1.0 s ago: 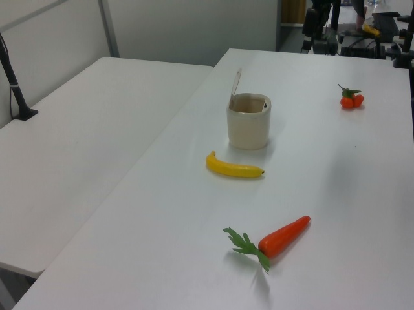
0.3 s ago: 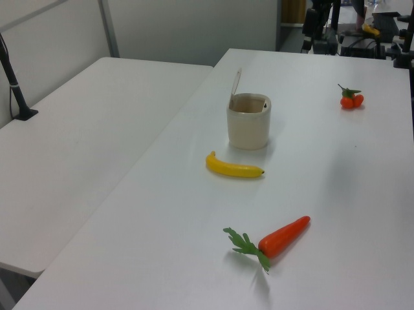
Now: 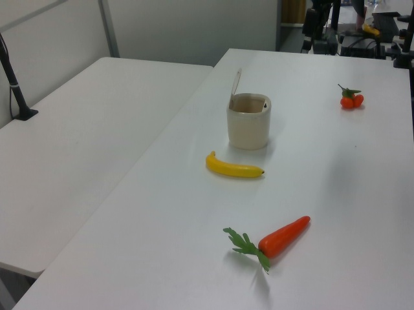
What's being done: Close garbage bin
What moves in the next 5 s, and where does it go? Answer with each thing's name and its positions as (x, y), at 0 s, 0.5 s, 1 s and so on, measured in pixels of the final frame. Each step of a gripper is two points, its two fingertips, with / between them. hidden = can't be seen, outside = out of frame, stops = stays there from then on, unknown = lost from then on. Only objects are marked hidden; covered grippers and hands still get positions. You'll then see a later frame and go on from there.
gripper: (316, 40)/(306, 49) (316, 40)/(306, 50) (312, 47)/(308, 52) (309, 52)/(309, 53) (306, 53)/(306, 53) (280, 50)/(280, 50) (262, 43)/(262, 43) (243, 49)/(243, 49) (234, 63)/(234, 63) (234, 70)/(234, 70) (242, 79)/(242, 79)

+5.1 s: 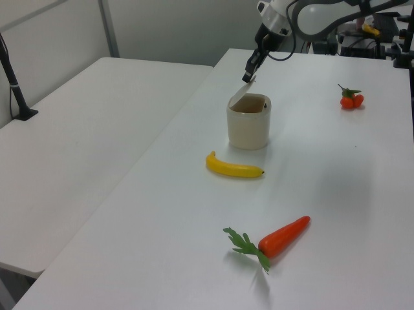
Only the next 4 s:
cream garbage bin lid: (242, 92) (245, 97) (247, 101) (248, 103) stops
gripper: (245, 81)/(245, 81) (255, 86)/(255, 86) (259, 94)/(259, 94) (262, 101)/(262, 101) (262, 102)/(262, 102) (262, 102)/(262, 102) (270, 92)/(270, 92) (293, 67)/(290, 74) (313, 46)/(306, 55)

